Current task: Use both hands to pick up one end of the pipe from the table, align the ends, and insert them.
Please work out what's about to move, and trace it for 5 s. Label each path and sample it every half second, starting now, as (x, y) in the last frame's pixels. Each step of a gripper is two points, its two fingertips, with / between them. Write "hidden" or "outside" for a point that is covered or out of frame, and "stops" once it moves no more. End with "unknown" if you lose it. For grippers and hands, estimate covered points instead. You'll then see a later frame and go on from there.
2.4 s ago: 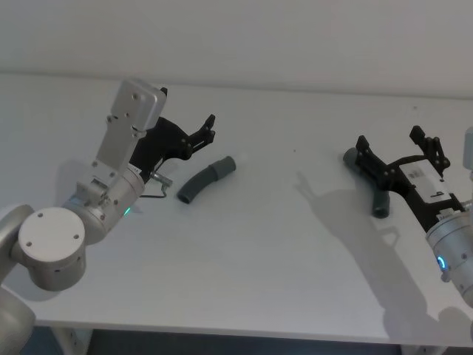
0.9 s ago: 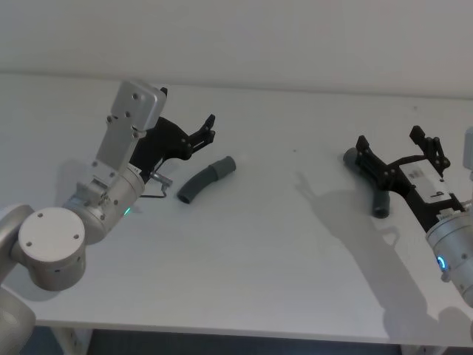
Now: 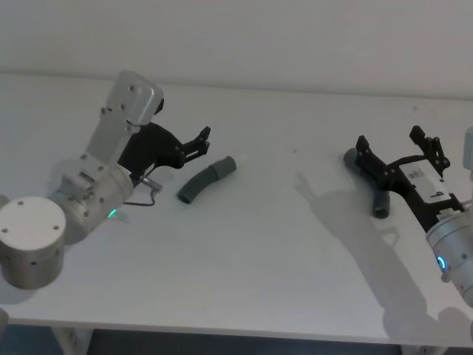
robot's left gripper: (163, 101)/(207, 130) (173, 110)/(210, 147) (184, 118)/(214, 157) (190, 129)/(216, 166) (194, 139)/(220, 174) (199, 142)/(225, 175) (203, 144)/(229, 176) (208, 150)/(232, 177) (215, 158)/(227, 171) stops
robot's right gripper: (361, 138)/(413, 127) (361, 138)/(413, 127) (361, 138)/(413, 127) (361, 138)/(413, 127) (361, 138)/(413, 127) (361, 138)/(413, 127) (361, 138)/(413, 127) (361, 138)/(413, 127) (361, 138)/(413, 128) (363, 144)/(412, 132) (367, 154)/(412, 141)

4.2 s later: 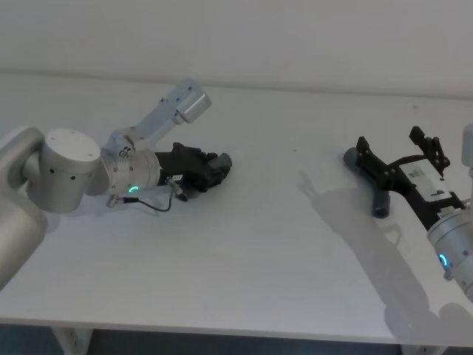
robot's right gripper: (361, 139)/(412, 128) (364, 149)/(411, 136) (368, 156)/(412, 143) (365, 163)/(406, 150) (361, 171)/(400, 159) (355, 177)/(393, 164) (351, 181)/(389, 166) (348, 183)/(386, 168) (348, 185)/(383, 170) (356, 182)/(375, 174) (362, 180)/(370, 176)

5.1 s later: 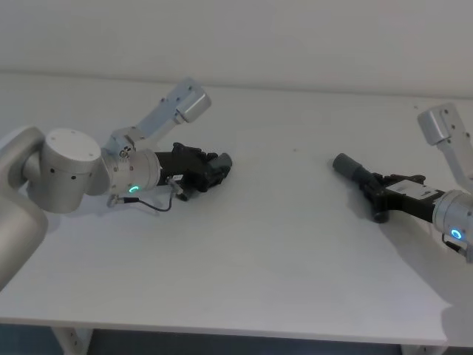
gray pipe with white connector: (206, 173) (211, 165) (215, 156) (217, 151) (217, 156) (228, 157) (240, 162) (245, 165) (249, 167) stops
gray corrugated pipe: (365, 183) (365, 175) (365, 166) (370, 149) (369, 158) (363, 184) (357, 206) (355, 206) (353, 205) (351, 200) (348, 195)
robot's left gripper: (217, 160)/(226, 170) (217, 159)/(227, 170) (227, 144)/(235, 157) (233, 140)/(238, 155) (236, 146)/(238, 162) (249, 145)/(250, 163) (261, 153)/(261, 171) (267, 158)/(266, 176) (271, 159)/(270, 177) stops
robot's right gripper: (362, 180)/(370, 176) (361, 178)/(370, 174) (361, 163)/(370, 158) (368, 149)/(377, 142) (368, 161)/(375, 151) (362, 192)/(367, 180) (357, 209)/(360, 196) (354, 212)/(358, 199) (353, 208)/(357, 195) (351, 202)/(355, 190) (347, 198)/(352, 186)

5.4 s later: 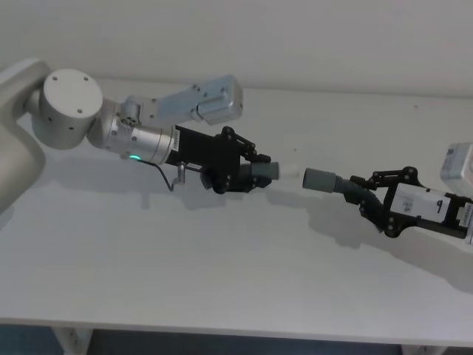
gray pipe with white connector: (248, 172) (249, 173) (249, 174) (249, 174) (252, 174) (256, 174) (258, 177) (260, 181) (262, 180) stops
robot's left gripper: (269, 164)/(269, 181) (271, 164)/(271, 182) (269, 166)/(269, 184) (268, 167)/(268, 184) (274, 167)/(273, 184) (277, 167)/(276, 184) (280, 171)/(279, 188) (281, 174)/(280, 191) (283, 173)/(282, 190) (282, 170)/(282, 187) (281, 169)/(281, 185)

